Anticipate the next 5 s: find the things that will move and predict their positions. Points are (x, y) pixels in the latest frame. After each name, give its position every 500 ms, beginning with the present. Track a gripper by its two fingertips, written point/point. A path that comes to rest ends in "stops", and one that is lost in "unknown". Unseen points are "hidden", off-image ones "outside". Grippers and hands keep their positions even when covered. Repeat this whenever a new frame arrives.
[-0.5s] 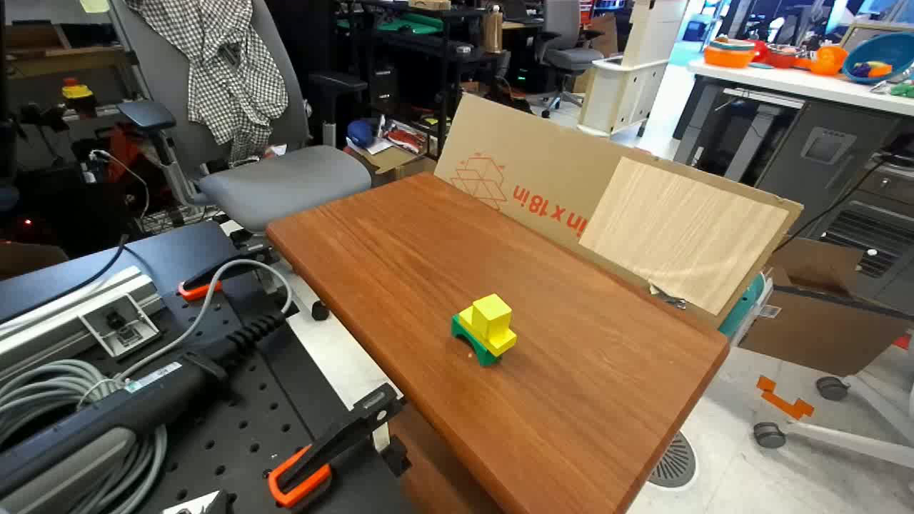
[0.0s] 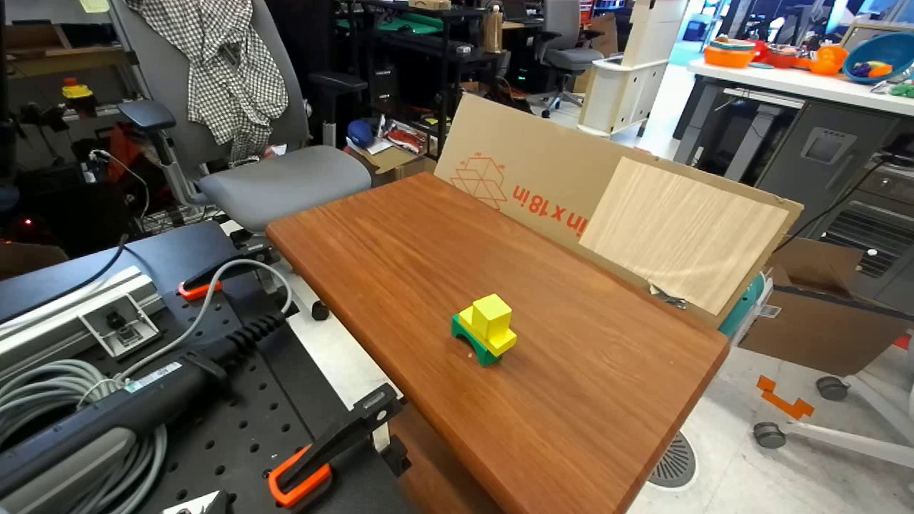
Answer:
gripper: outside outside (516, 124)/(438, 79) (542, 247)/(482, 198) (561, 294)/(505, 242) (543, 333)/(494, 279) (534, 336)/(487, 283) (529, 340)/(480, 289) (512, 342)/(473, 304) (498, 329)/(479, 312) (494, 324)/(476, 308)

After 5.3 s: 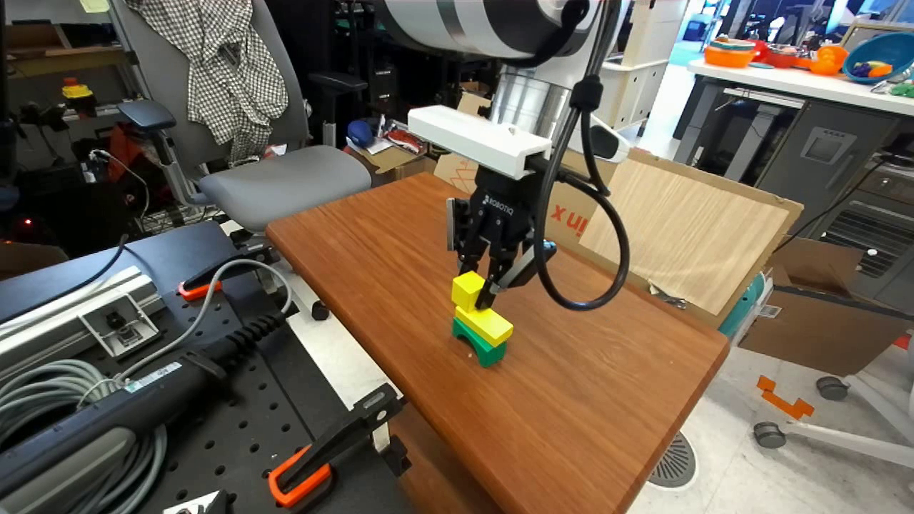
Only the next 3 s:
small yellow cube: (468, 291) (455, 265) (463, 257) (470, 254) stops
gripper: (482, 307)/(463, 293) (468, 279)/(450, 269) (475, 270)/(458, 261) (492, 261)/(462, 250) (524, 239)/(473, 223) (580, 204)/(514, 186) (599, 224)/(517, 199)

